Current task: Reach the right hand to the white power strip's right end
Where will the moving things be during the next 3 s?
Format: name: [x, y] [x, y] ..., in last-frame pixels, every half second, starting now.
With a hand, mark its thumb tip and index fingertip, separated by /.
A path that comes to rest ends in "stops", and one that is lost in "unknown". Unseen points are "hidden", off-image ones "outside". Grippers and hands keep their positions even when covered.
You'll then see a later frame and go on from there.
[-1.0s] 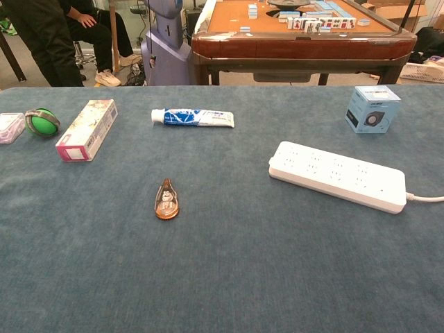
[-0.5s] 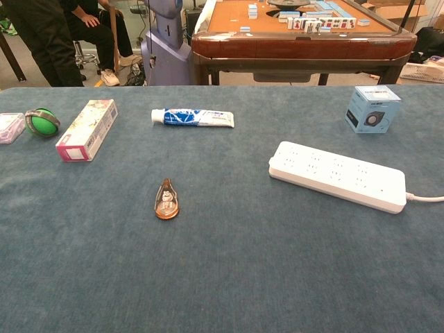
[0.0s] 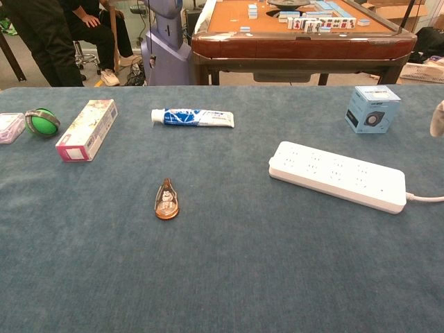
white five-fingered robot hand: [443, 147]/[436, 135] [440, 161]/[403, 148] [426, 176]/[391, 164] [418, 189]/[384, 177] [418, 192]/[383, 181] [417, 191]/[382, 178] outside

